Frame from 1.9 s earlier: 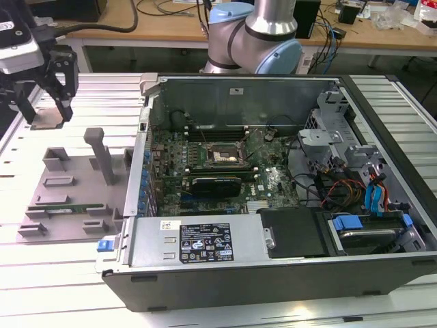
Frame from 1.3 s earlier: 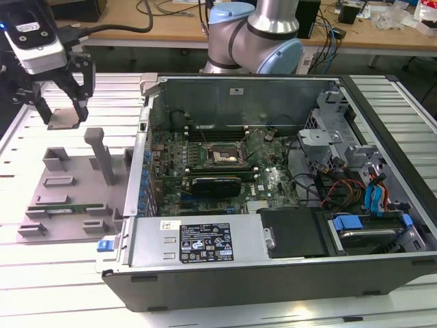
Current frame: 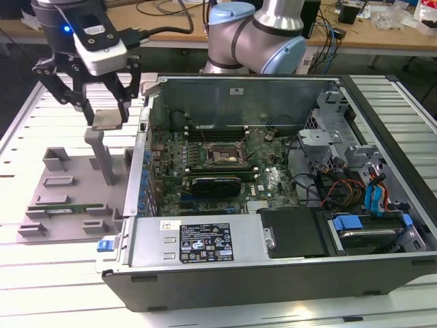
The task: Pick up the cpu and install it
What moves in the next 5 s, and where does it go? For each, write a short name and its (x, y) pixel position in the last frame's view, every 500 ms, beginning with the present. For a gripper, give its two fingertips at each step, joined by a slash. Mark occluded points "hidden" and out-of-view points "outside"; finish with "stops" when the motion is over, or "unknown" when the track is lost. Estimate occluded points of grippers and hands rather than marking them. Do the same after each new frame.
square silver CPU: (107, 120) (119, 120) (127, 119) (134, 117) (151, 116) (168, 115) (182, 118) (195, 120) (207, 124) (218, 129) (225, 133)
gripper: (126, 123)/(98, 125) (139, 123)/(111, 126) (150, 123)/(122, 125) (151, 120)/(124, 122) (164, 119)/(137, 120) (185, 120)/(159, 121) (196, 121)/(170, 122) (206, 123)/(180, 124) (219, 125)/(194, 126) (228, 129)/(203, 130) (238, 136)/(214, 137)

